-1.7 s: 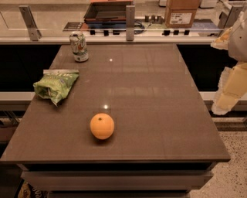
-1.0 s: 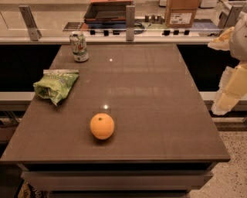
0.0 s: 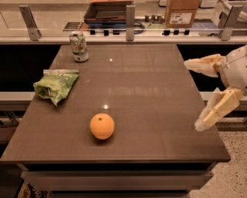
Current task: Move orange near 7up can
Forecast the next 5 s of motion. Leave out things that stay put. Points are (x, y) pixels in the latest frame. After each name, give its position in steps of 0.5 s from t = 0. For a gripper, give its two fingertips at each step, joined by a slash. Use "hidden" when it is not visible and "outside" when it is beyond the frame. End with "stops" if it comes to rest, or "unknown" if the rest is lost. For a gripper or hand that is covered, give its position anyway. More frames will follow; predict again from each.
robot gripper with cream fingers: (198, 128)/(185, 63) (179, 135)/(176, 67) (152, 136)/(166, 69) (131, 140)/(152, 73) (117, 147)/(139, 79) (113, 149)/(127, 83) (110, 149)/(118, 85) (106, 150)/(112, 88) (103, 151)/(108, 91) (100, 150)/(104, 95) (98, 143)/(100, 103)

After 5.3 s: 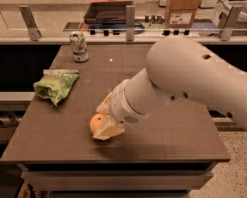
orange: (102, 126) (101, 126) (103, 124) (107, 114) (114, 93) (113, 69) (106, 54) (99, 52) (96, 53) (98, 57) (100, 59)
robot gripper with cream fingers: (96, 137)/(98, 110) (96, 137)/(97, 111) (97, 135)/(98, 109) (101, 124)/(102, 99) (108, 101)/(110, 79) (106, 75)/(111, 57) (98, 58)/(105, 43) (92, 56)/(98, 41) (90, 58)/(96, 44) (91, 61)/(97, 48) (93, 63)/(99, 51)

